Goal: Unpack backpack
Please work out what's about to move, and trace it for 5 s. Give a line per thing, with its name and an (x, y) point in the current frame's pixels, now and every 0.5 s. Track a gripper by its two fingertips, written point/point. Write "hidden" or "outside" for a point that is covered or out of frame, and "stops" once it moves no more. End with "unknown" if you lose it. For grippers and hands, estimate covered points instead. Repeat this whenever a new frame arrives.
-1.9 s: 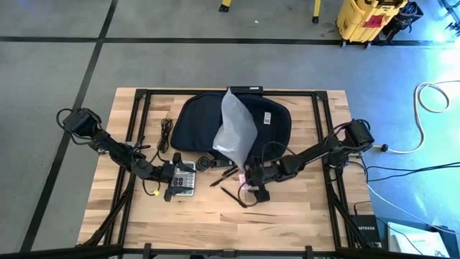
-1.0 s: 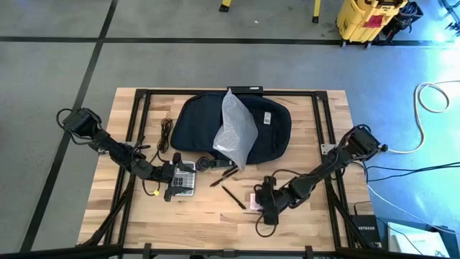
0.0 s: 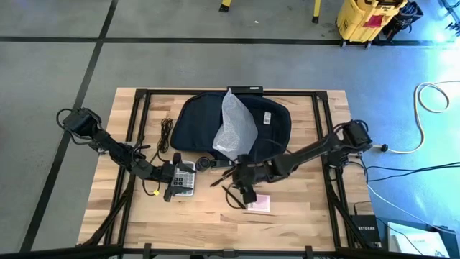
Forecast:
bubble wrap pouch: (235, 130) (239, 127) (242, 127) stops
robot's right gripper: (232, 185)/(231, 175) (221, 186)/(219, 179) (223, 182)/(221, 176) (225, 181)/(224, 178) (226, 181)/(225, 179) (229, 182)/(228, 181) (226, 191)/(226, 191) (226, 199)/(226, 199) (228, 185)/(228, 180) stops

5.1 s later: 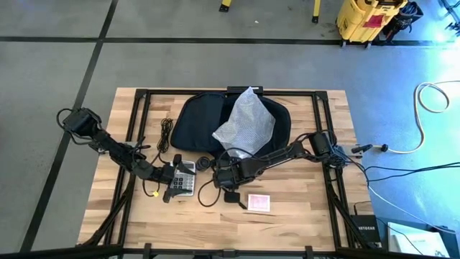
black pen: (226, 178) hidden (222, 205) (227, 212) (231, 214) stops
robot's right gripper: (228, 183)/(228, 182) (224, 184)/(224, 183) (222, 207)/(222, 206) (229, 215)/(229, 214) (230, 216)/(230, 215) (231, 216)/(231, 215) (232, 217)/(232, 215) (232, 216)/(232, 214) (233, 205)/(233, 203) (229, 197)/(230, 195) (231, 198)/(232, 196)

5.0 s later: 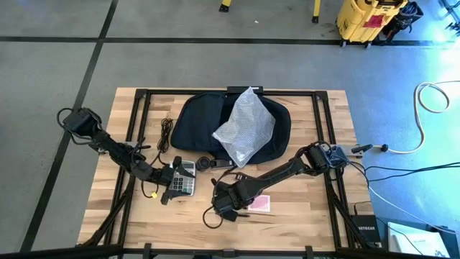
black pen: (234, 197) hidden hidden hidden hidden hidden hidden hidden hidden hidden (222, 191)
robot's right gripper: (231, 198)/(232, 196) (234, 197)/(234, 196) (232, 198)/(232, 198) (229, 196)/(229, 196) (229, 192)/(228, 186) (231, 192)/(231, 185) (231, 190)/(231, 188) (231, 190)/(231, 189) (230, 191)/(229, 190) (224, 196)/(224, 195) (220, 191)/(220, 190)

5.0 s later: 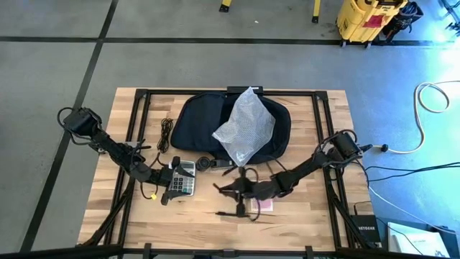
black pen: (222, 191) (223, 188) (224, 185) (224, 183) (223, 181) (216, 183) (212, 184) (209, 185) (208, 186) (212, 189) (216, 192)
robot's left gripper: (194, 179)/(190, 194) (199, 176)/(196, 192) (201, 172)/(198, 188) (201, 172)/(198, 188) (201, 174)/(198, 190) (212, 178)/(210, 194) (214, 177)/(213, 191) (213, 182)/(212, 193) (212, 186)/(211, 190) (210, 187)/(210, 188) (215, 193)/(215, 194)
robot's right gripper: (220, 191)/(220, 190) (223, 188)/(223, 187) (223, 182)/(223, 182) (223, 183)/(223, 182) (221, 180)/(221, 179) (213, 183)/(214, 182) (206, 186)/(206, 185) (205, 184)/(205, 183) (205, 184)/(206, 183) (206, 186)/(207, 181) (231, 185)/(237, 172)

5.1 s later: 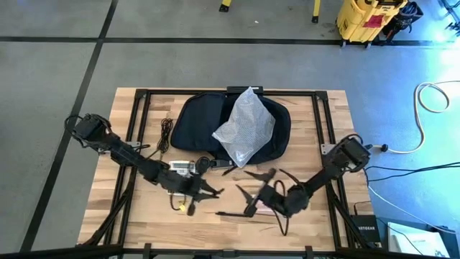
pink card box: (262, 203) (262, 203) (262, 203) (262, 203) (262, 203) (262, 203) (262, 203) (260, 203) (261, 203) (271, 204) (281, 206)
black pen: (216, 193) (232, 205) stops
robot's left gripper: (220, 195)/(219, 197) (230, 206)/(230, 207) (228, 211)/(228, 212) stops
robot's right gripper: (237, 183)/(245, 171) (254, 187)/(263, 176) (254, 186)/(264, 176) (254, 186)/(264, 176) (254, 186)/(263, 176) (250, 194)/(254, 188) (258, 199)/(261, 191) (254, 212)/(256, 205) (250, 212)/(251, 206) (260, 214)/(261, 207) (265, 214)/(267, 207)

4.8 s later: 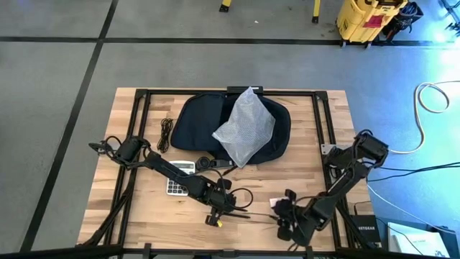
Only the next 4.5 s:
robot's right gripper: (269, 216)/(270, 209) (257, 210)/(259, 203) (253, 208)/(254, 201) stops

